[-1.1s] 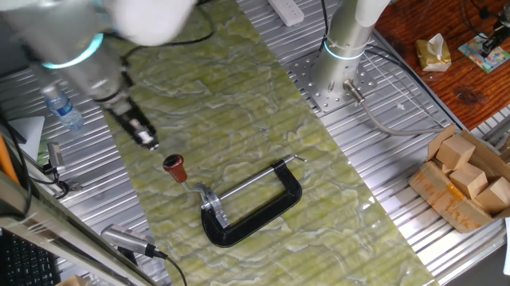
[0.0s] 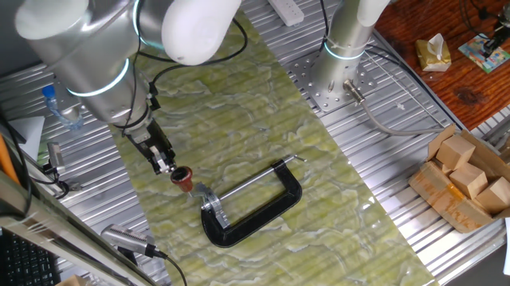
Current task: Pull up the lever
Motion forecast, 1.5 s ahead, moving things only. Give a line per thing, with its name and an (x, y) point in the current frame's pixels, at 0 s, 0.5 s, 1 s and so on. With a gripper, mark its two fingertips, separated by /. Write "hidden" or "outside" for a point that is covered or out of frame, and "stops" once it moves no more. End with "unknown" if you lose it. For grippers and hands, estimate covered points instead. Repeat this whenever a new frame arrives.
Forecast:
robot gripper: (167, 175)/(174, 171) (169, 174)/(176, 170) (164, 159)/(170, 155) (155, 141)/(161, 137)

